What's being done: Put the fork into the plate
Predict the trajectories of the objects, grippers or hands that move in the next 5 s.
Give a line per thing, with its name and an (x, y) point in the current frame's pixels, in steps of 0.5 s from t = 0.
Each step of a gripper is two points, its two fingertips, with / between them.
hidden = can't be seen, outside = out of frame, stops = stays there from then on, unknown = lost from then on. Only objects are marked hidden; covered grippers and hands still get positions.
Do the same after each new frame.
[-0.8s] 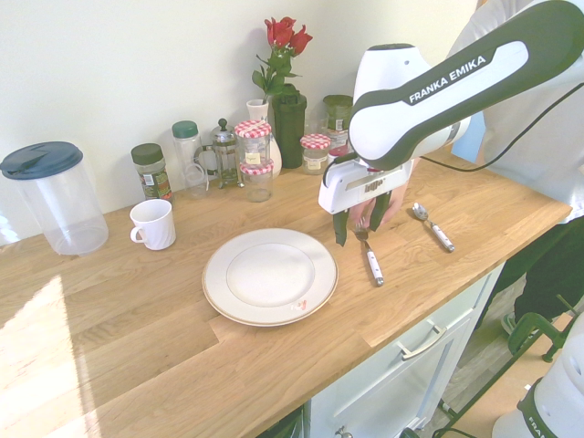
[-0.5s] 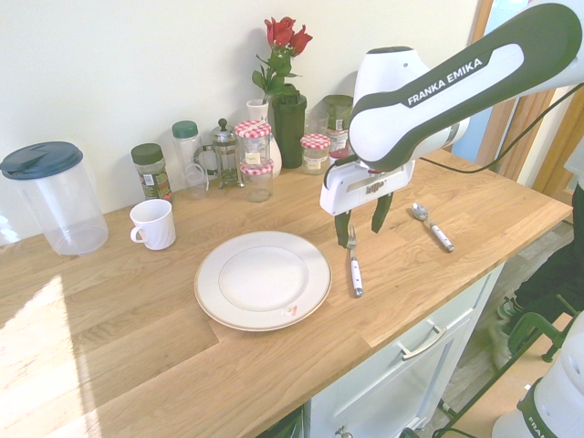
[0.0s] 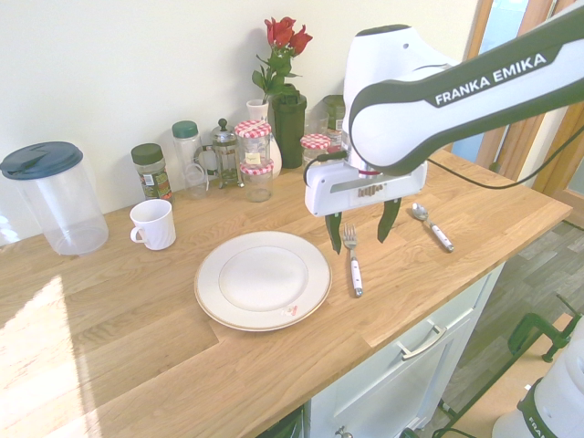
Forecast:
white-handled fork: (353, 261) (353, 261) (353, 261) (353, 261) (353, 261) (353, 262) (354, 264) (358, 257) (345, 243) (311, 242) (293, 261)
robot gripper: (338, 254)/(381, 243) (336, 261)/(381, 256) (335, 267)/(381, 269) (334, 266)/(378, 270) (336, 263)/(375, 269) (341, 265)/(369, 269) (347, 267)/(362, 269) (353, 261)/(361, 262) (341, 247)/(349, 248) (307, 245)/(315, 245) (289, 264)/(297, 264)

